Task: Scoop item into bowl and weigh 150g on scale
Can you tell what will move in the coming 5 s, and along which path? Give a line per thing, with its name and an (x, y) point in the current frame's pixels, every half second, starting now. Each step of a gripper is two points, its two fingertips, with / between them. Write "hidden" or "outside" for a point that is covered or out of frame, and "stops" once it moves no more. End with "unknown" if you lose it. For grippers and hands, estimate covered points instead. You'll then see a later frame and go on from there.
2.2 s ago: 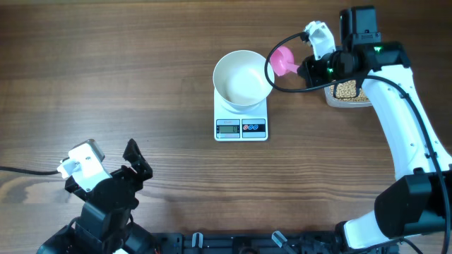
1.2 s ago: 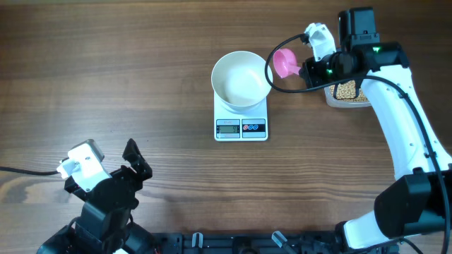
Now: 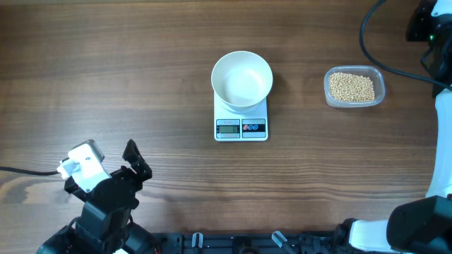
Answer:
pink scoop: hidden (399, 23) (377, 60) (369, 70) (364, 76) hidden hidden hidden (357, 87) stops
robot's left gripper: (92, 160)/(132, 142) (89, 150)/(128, 130) (116, 141)/(153, 127) (132, 139)/(169, 127) stops
robot's right gripper: outside (396, 47)/(396, 47) (388, 77)/(388, 77) (377, 78)/(377, 78) (370, 89)/(370, 89) (364, 94)/(365, 94) (356, 96)/(356, 96) (360, 97)/(360, 97) (358, 96)/(359, 96) (354, 100)/(354, 100) (360, 100)/(360, 100)

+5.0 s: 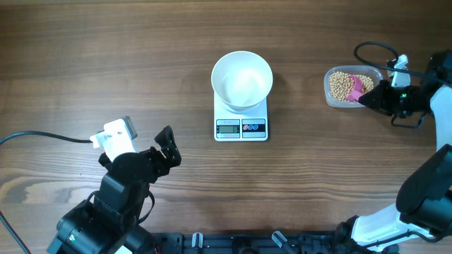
pink scoop: (356, 88) (356, 89) (355, 88) (354, 86) (358, 87) (362, 84) (356, 78) (344, 72) (297, 69) (274, 66) (261, 62)
robot's right gripper: (360, 100)/(360, 100) (356, 102)/(356, 102) (364, 104)/(364, 104) (364, 101)/(364, 101) (374, 104)/(375, 104) (374, 105)/(374, 105) (384, 99)/(384, 99) (365, 94)/(365, 94) (315, 91)/(315, 91) (301, 76)/(301, 76) (282, 74)/(282, 74)

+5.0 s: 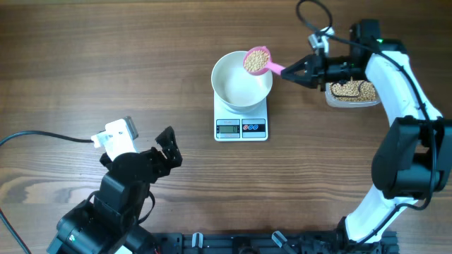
pink scoop: (261, 62) (262, 63) (262, 63) (263, 64) (263, 64) (263, 63) (262, 63) (261, 63) (257, 64) (252, 65) (253, 64)
robot's left gripper: (133, 140)/(171, 129) (133, 140)/(171, 129) (133, 141)/(171, 129) (187, 158)/(220, 167) (177, 156)/(213, 160) (183, 134)/(219, 139) (182, 130)/(213, 137) (184, 125)/(215, 130) (185, 126)/(217, 130) (189, 127)/(221, 133) (188, 127)/(220, 133)
robot's right gripper: (282, 74)/(282, 74) (272, 83)/(272, 83) (274, 79)/(274, 79) (276, 78)/(277, 78) (276, 79)/(277, 79) (276, 78)/(276, 78) (276, 78)/(276, 78) (276, 78)/(276, 78) (268, 81)/(268, 81) (268, 79)/(268, 79) (271, 78)/(271, 78)

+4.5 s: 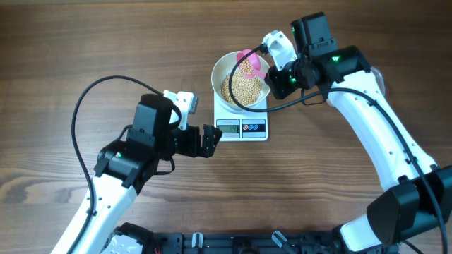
pink scoop: (251, 65) (253, 64) (248, 63) (250, 57) (252, 54) (252, 54) (251, 53) (258, 53) (295, 47) (371, 61) (370, 75)
robot's right gripper: (268, 79)/(268, 79) (271, 78)/(271, 78) (268, 80)/(268, 80) (271, 73)/(271, 73) (273, 73)/(273, 73) (273, 73)/(273, 72) (271, 70)/(272, 70) (274, 73)/(275, 73) (325, 61)/(325, 61) (379, 79)/(379, 79) (373, 94)/(373, 94)

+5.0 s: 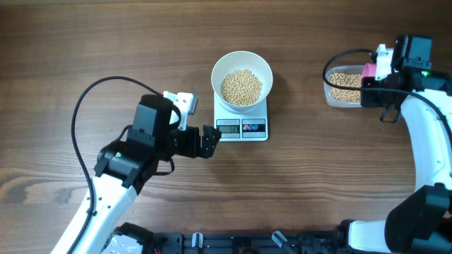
pink scoop: (369, 75) (362, 85) (354, 85) (350, 86) (347, 88) (353, 85) (361, 80) (369, 76) (332, 57) (275, 60) (254, 63)
robot's right gripper: (372, 94)/(373, 94) (363, 104)/(364, 104) (353, 105)/(353, 105) (345, 106)/(346, 106) (347, 105)/(348, 105) (360, 104)/(360, 105) (366, 105)/(366, 105) (380, 97)/(380, 98) (356, 85)/(356, 85) (283, 83)/(283, 83) (272, 81)/(273, 81)

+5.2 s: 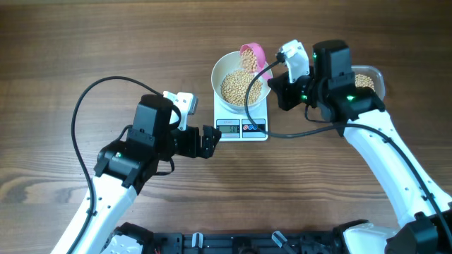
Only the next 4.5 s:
pink scoop: (254, 60) (249, 59) (246, 52) (304, 59) (363, 66) (373, 77) hidden (347, 89) stops
robot's right gripper: (270, 82)/(271, 82) (269, 81)/(270, 81) (267, 75)/(267, 74) (318, 54)/(318, 54) (379, 85)/(379, 85) (373, 96)/(374, 96) (362, 101)/(362, 101) (347, 108)/(347, 108) (340, 108)/(340, 108) (349, 107)/(350, 107)

